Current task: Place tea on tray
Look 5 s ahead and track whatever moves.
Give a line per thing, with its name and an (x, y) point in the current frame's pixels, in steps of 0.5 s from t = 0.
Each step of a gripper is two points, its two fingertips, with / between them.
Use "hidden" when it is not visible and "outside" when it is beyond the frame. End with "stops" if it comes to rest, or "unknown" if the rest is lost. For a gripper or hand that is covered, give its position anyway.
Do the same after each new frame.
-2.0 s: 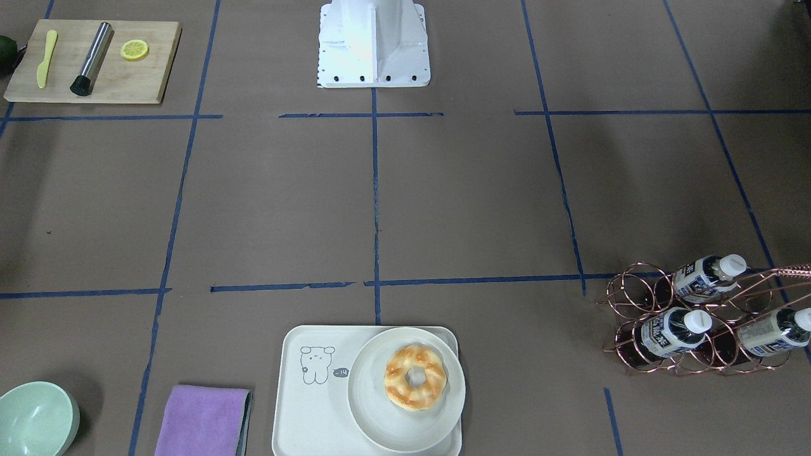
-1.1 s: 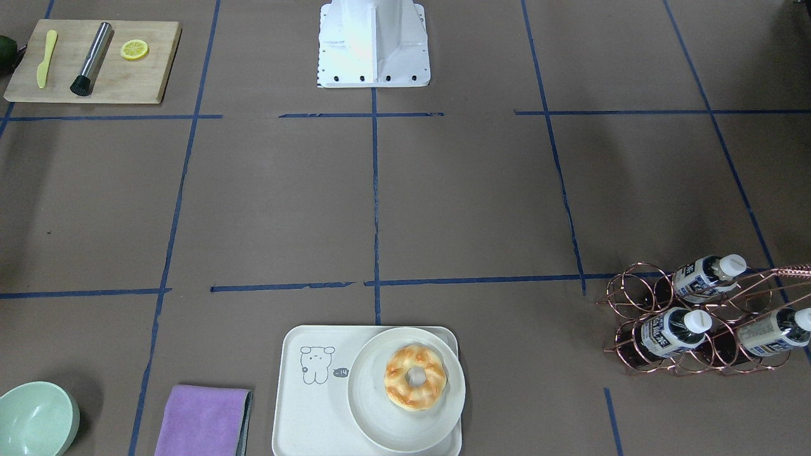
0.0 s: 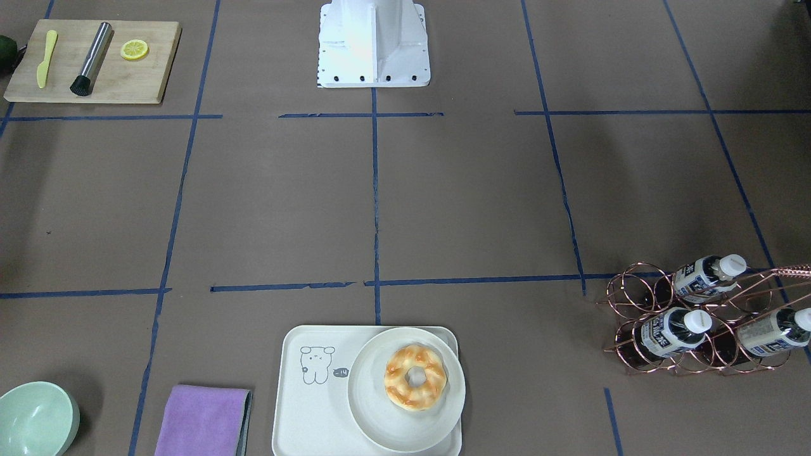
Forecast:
robot's left gripper: outside outside outside/(808, 160) outside/(781, 168) outside/(757, 179) (781, 223)/(723, 218) (760, 246)/(701, 245) (759, 259)/(703, 257) (753, 263)/(710, 261) (750, 266)/(709, 265) (748, 267)/(711, 266)

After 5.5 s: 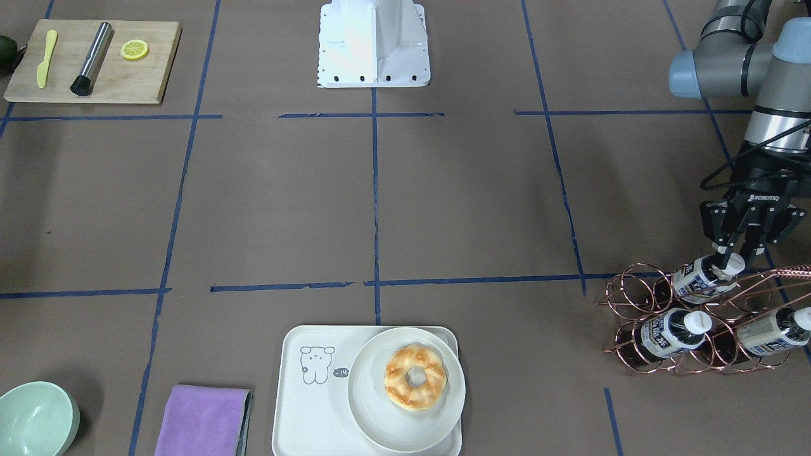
tea bottle with white cap: (698, 280) (721, 277) (735, 253) (720, 216) (659, 192) (560, 186) (462, 181) (384, 179) (376, 190) (371, 190) (369, 190)
robot's left gripper: (739, 267)/(719, 266) (769, 264)/(748, 264) (807, 240)/(786, 238) (810, 174)/(787, 173) (700, 155)/(676, 153) (516, 143)/(494, 141) (434, 146)/(414, 144) (394, 153)/(375, 151) (388, 165)/(369, 163) (395, 165)/(365, 162) (405, 144)/(350, 137)

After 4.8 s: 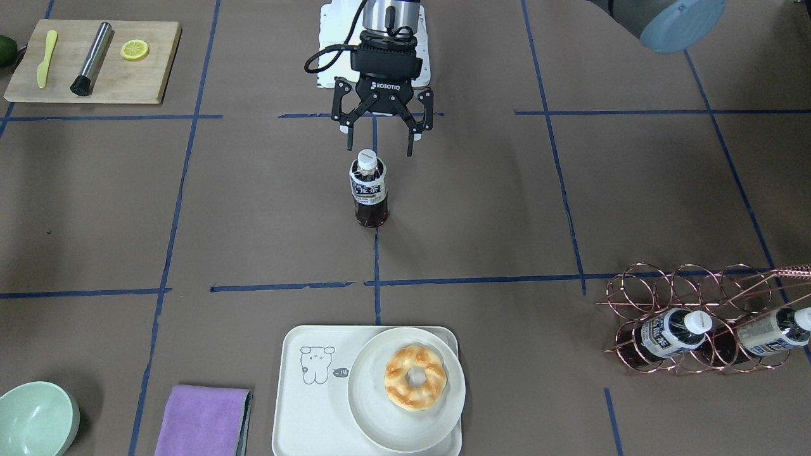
robot's left gripper: (405, 155)/(353, 150) (423, 134)/(366, 125) (524, 142)/(469, 138) (597, 148)/(542, 149) (673, 134)/(617, 135) (700, 124)/(643, 127) (701, 117)/(646, 118) (714, 115)/(658, 114) stops
robot's right gripper: outside outside outside (95, 193)/(28, 201) (235, 179)/(175, 184) (327, 152)/(270, 155) (388, 152)/(333, 152) (393, 163)/(341, 161) (381, 168)/(347, 166) (377, 168)/(352, 167) (378, 165)/(353, 164)

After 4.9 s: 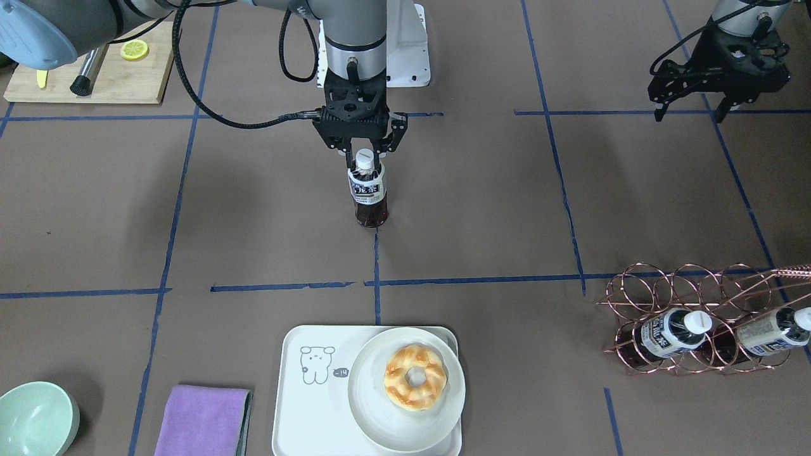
tea bottle with white cap: (369, 190) (366, 189) (364, 189) (333, 242) (293, 313) (296, 345) (298, 378) stops
robot's left gripper: (715, 119)/(659, 118) (714, 120)/(659, 119) (714, 121)/(659, 120) (721, 124)/(665, 124) (733, 125)/(676, 124) (747, 122)/(690, 120) stops
robot's right gripper: (377, 166)/(353, 165) (377, 164)/(354, 163) (374, 161)/(355, 160) (338, 183)/(316, 182) (294, 279)/(269, 278) (281, 335)/(258, 334) (300, 355)/(276, 354) (302, 356)/(278, 355) (303, 352)/(280, 351) (300, 352)/(276, 351) (311, 350)/(261, 348)

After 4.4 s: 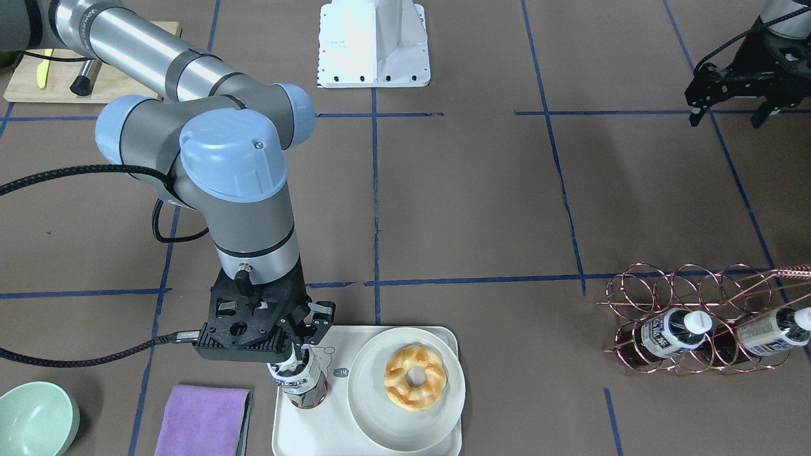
robot's left gripper: (752, 123)/(695, 122) (753, 124)/(695, 122) (754, 123)/(697, 122) (775, 120)/(717, 119) outside/(804, 128) outside stops
robot's right gripper: (301, 352)/(277, 351) (306, 351)/(266, 350) (312, 338)/(246, 335) (205, 248)/(136, 252) (45, 178)/outside outside outside outside outside stops

